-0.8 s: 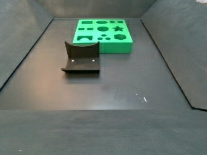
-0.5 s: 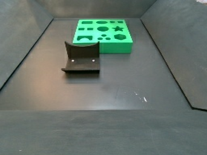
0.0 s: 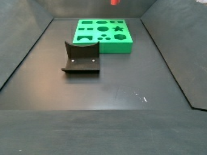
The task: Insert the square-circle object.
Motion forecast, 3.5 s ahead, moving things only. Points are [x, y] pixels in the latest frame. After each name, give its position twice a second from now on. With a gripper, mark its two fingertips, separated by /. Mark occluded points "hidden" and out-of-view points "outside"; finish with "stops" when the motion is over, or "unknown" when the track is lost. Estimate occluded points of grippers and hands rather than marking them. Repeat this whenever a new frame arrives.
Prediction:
red square-circle peg: [115, 1] [116, 3] [116, 5] [116, 7] [118, 9] [117, 10] [116, 13] [119, 17]
robot gripper: outside outside [120, 1]/[119, 0] [120, 3]/[119, 2] [121, 8]/[120, 6] [120, 10]/[120, 8] [119, 13]/[118, 11] [121, 18]/[120, 16]

